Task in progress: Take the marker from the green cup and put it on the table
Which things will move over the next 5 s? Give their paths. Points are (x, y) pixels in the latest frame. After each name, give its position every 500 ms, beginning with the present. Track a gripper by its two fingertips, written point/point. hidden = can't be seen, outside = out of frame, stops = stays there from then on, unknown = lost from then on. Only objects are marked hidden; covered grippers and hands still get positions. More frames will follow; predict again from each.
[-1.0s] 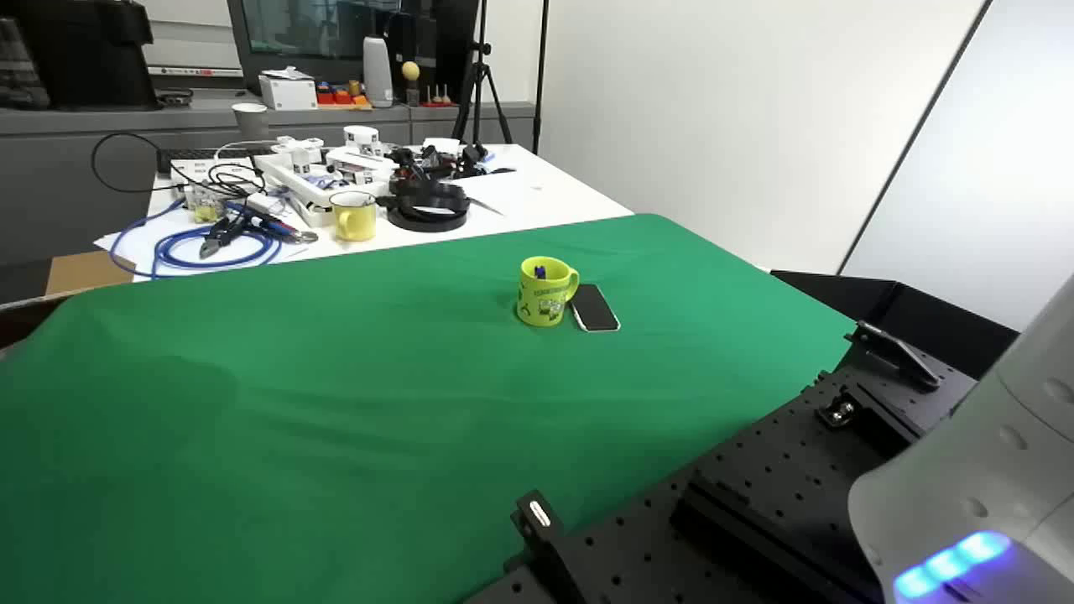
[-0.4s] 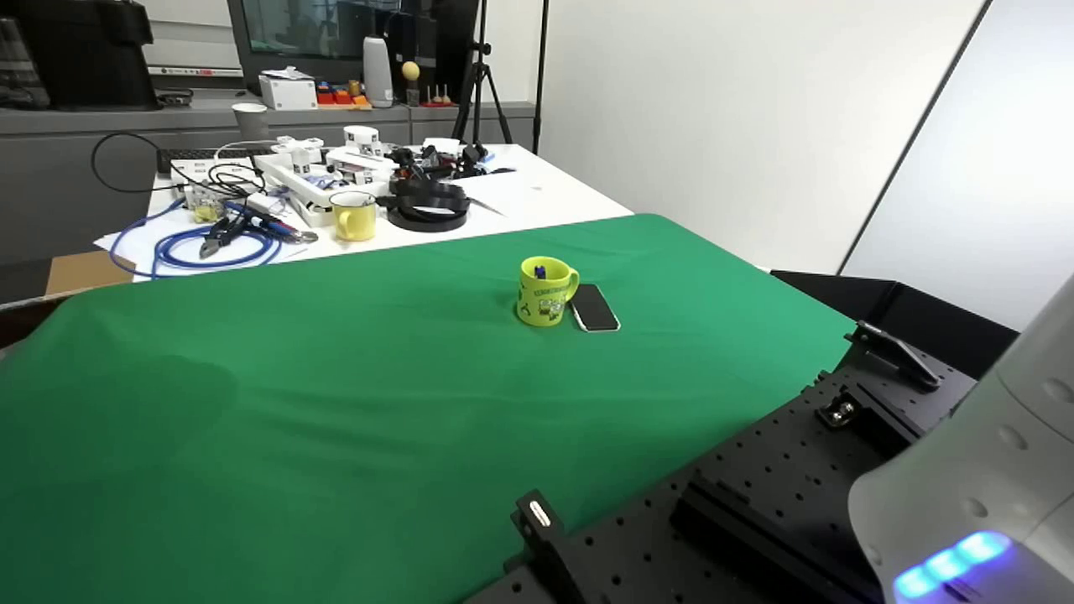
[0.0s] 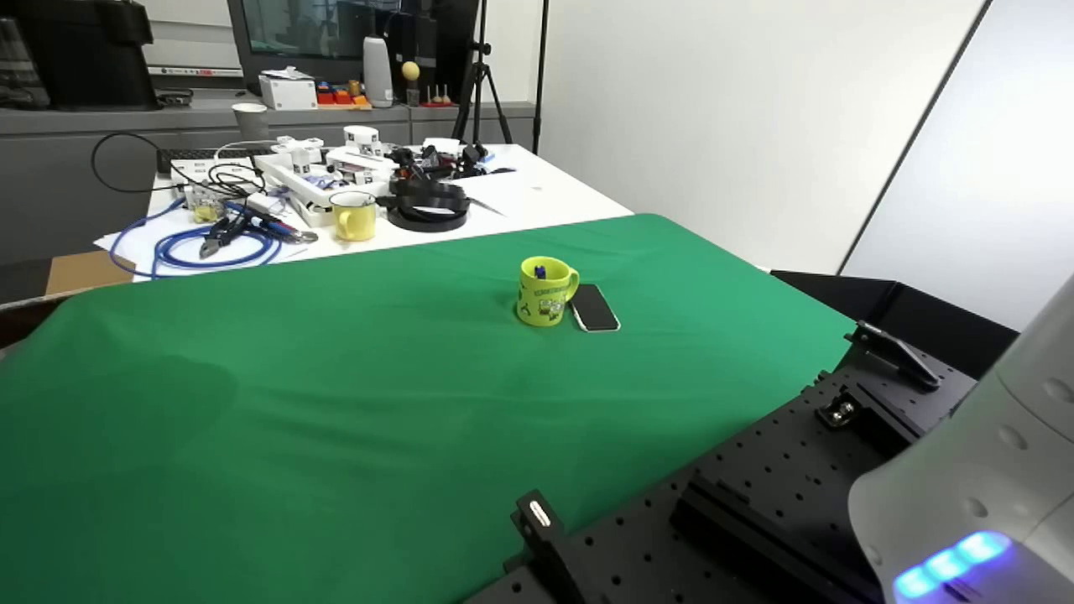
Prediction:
gripper: outside outside (667, 69)/(603, 62) (612, 149)/(550, 148) (601, 198)/(544, 193) (601, 239)/(548, 228) (587, 254)/(537, 239) (582, 269)/(534, 254) (572, 280)/(530, 266) (555, 285)/(530, 277) (570, 282)/(523, 266)

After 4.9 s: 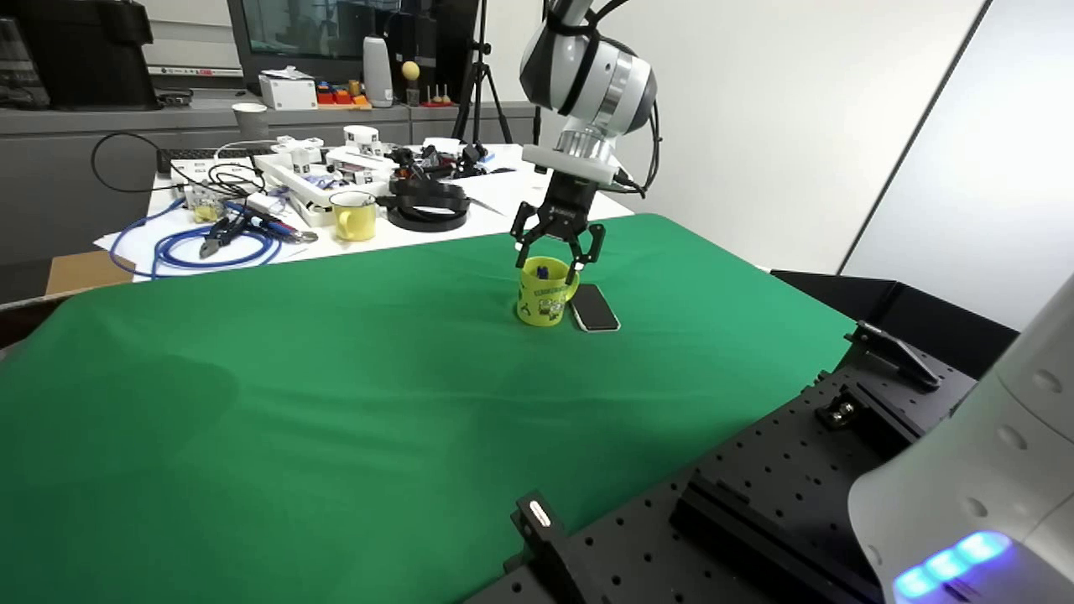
marker with blue cap: (540, 292) (541, 293) (541, 291) (539, 285) (518, 232) (486, 184) (455, 238) (451, 316) (467, 367) (485, 411) (497, 438)
gripper: (566, 283)/(522, 268) (572, 288)/(536, 274) (553, 283)/(540, 278) (549, 277)/(537, 273) (527, 225)/(515, 220) (496, 168)/(481, 161) (473, 234)/(455, 231) (468, 327)/(451, 327) (484, 376)/(467, 378) (508, 429)/(492, 433) (511, 409)/(471, 415)

